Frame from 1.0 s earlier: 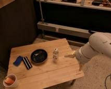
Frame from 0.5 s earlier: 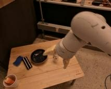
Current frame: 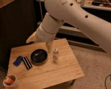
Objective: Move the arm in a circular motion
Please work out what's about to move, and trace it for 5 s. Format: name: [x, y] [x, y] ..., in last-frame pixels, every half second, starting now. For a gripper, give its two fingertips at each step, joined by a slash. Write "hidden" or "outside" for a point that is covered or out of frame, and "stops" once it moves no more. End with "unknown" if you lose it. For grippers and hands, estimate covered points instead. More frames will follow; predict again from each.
robot's right gripper: [48, 53]/[28, 44] [48, 41]/[33, 33] [56, 38]/[42, 30] [62, 41]/[50, 32] [68, 50]/[57, 40] [68, 66]/[56, 56] [58, 68]/[44, 61] [46, 57]/[29, 53] [50, 47]/[35, 42] [63, 45]/[52, 37] [75, 52]/[66, 43]

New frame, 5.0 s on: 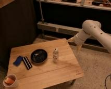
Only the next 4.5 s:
robot's right gripper: [75, 52]/[66, 43] [83, 64]/[73, 52] [80, 69]/[68, 58] [64, 69]/[50, 60] [47, 67]/[31, 61] [39, 57]/[24, 51] [46, 47]/[34, 41] [59, 47]/[50, 39] [71, 52]/[63, 42] [80, 62]/[71, 51]

